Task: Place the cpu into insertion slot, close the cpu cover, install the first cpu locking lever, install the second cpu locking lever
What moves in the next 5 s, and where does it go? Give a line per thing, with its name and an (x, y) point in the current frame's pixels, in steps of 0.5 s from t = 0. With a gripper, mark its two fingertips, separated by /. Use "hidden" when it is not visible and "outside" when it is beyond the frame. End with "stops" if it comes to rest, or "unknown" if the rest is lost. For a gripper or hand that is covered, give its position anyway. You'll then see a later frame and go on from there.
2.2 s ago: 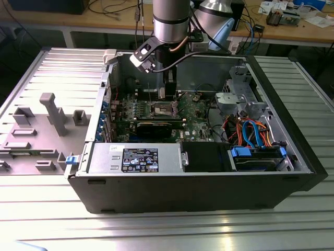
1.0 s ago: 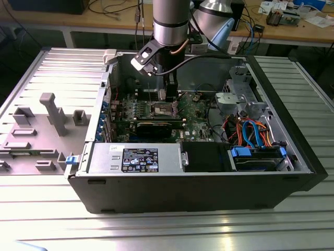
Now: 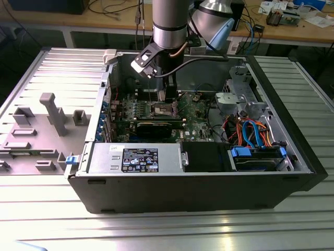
silver square CPU: (166, 96) (165, 99) (165, 100) (164, 102) (164, 103) (163, 105) (163, 106) stops
gripper: (168, 102)/(166, 92) (167, 105)/(166, 94) (167, 106)/(165, 96) (166, 108)/(165, 98) (164, 109)/(164, 100) (164, 111)/(163, 101) (164, 112)/(163, 103) stops

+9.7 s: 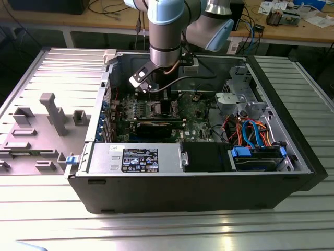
gripper: (164, 115)/(164, 103) (164, 114)/(164, 101) (165, 111)/(164, 101) (164, 107)/(164, 103) (164, 104)/(164, 104) (164, 104)/(164, 104) (164, 104)/(164, 104) (164, 104)/(164, 104) (164, 103)/(164, 103) (165, 101)/(165, 101) (165, 99)/(165, 99)

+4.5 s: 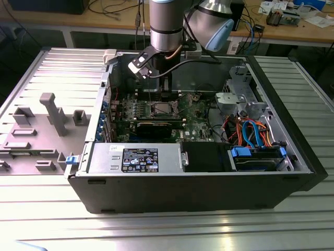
gripper: (165, 101)/(165, 101) (165, 99)/(165, 99) (165, 98)/(165, 97) (165, 95)/(165, 94) (167, 95)/(167, 94) (169, 95)/(169, 94) (169, 95)/(169, 94) (171, 95)/(171, 95) (173, 95)/(173, 95) (177, 95)/(177, 95) (182, 95)/(182, 95)

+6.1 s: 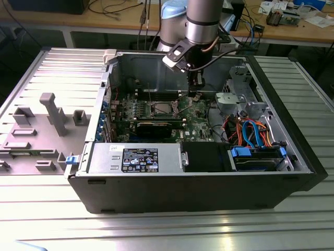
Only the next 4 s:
gripper: (191, 96)/(191, 96) (193, 96)/(193, 96) (197, 96)/(197, 96) (198, 98)/(198, 98) (197, 99)/(197, 99) (195, 99)/(195, 99) (192, 98)/(192, 98) stops

